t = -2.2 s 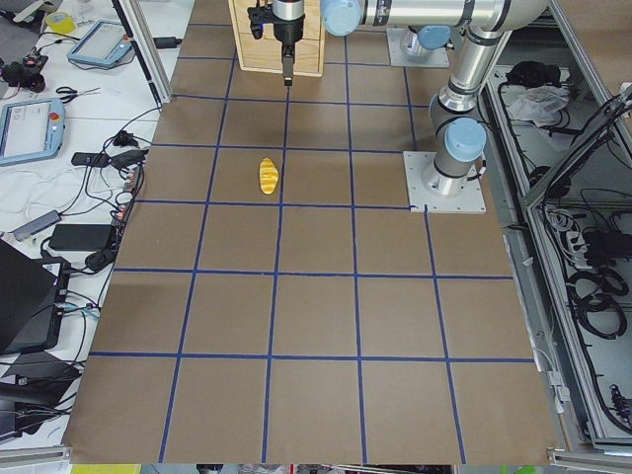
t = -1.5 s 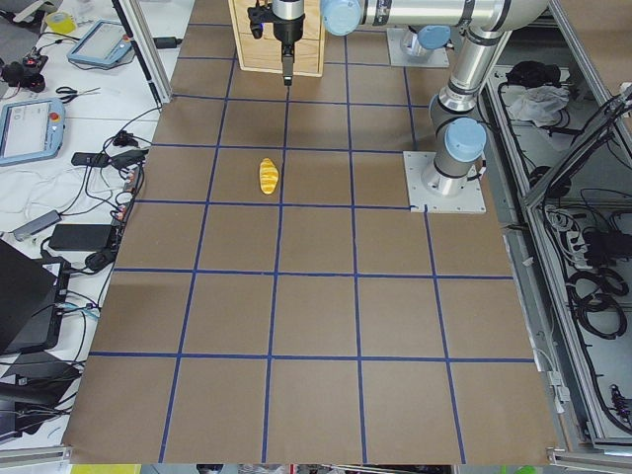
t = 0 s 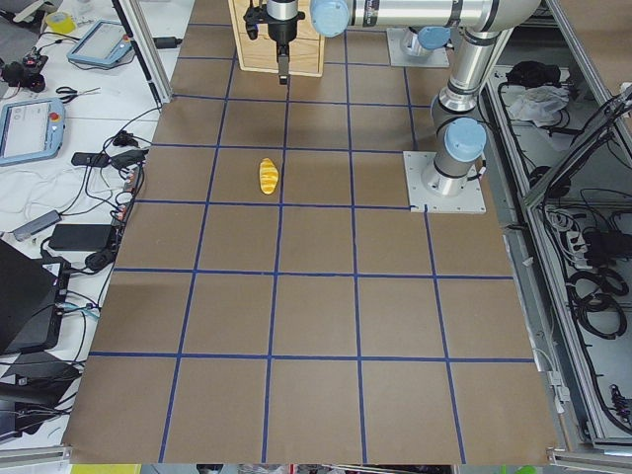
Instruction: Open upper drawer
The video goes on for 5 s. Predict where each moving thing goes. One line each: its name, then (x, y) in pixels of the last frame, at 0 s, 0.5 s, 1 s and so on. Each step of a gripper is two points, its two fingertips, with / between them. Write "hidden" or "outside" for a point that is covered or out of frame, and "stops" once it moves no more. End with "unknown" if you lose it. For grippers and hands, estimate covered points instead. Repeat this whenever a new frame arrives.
black robot gripper: (283, 84)/(283, 77) (281, 67)/(282, 60) (278, 51)/(280, 45) (276, 43)/(277, 38) stops

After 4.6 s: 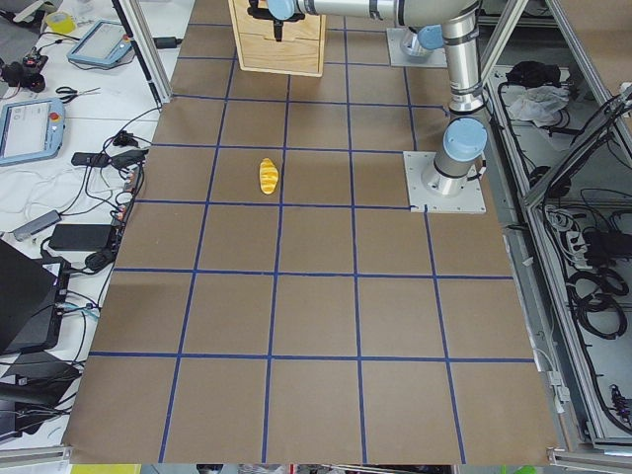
black robot gripper: (278, 41)/(278, 37) (278, 43)/(278, 38) (277, 45)/(277, 40) (277, 46)/(277, 41) (278, 46)/(278, 41) (278, 46)/(278, 42) (278, 47)/(278, 42) (278, 47)/(278, 42) (277, 49)/(277, 44) (274, 53)/(274, 48) (272, 58)/(272, 52)

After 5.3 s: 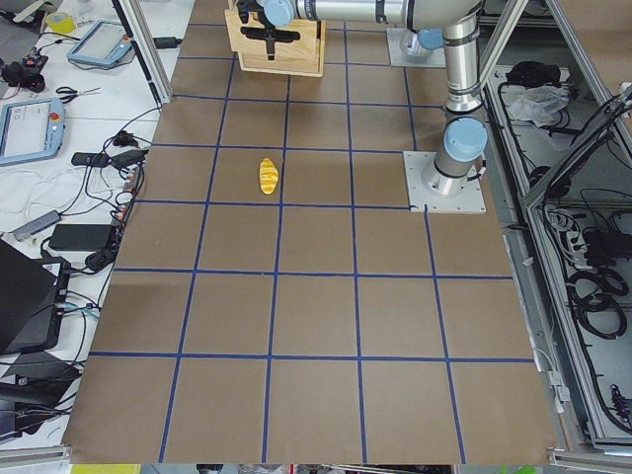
black robot gripper: (271, 60)/(271, 54) (271, 62)/(271, 56) (272, 64)/(272, 58) (272, 64)/(272, 58) (272, 65)/(272, 59) (274, 61)/(274, 55) (271, 58)/(270, 52) (267, 63)/(266, 57) (268, 74)/(268, 68) (269, 86)/(269, 79) (272, 89)/(272, 82)

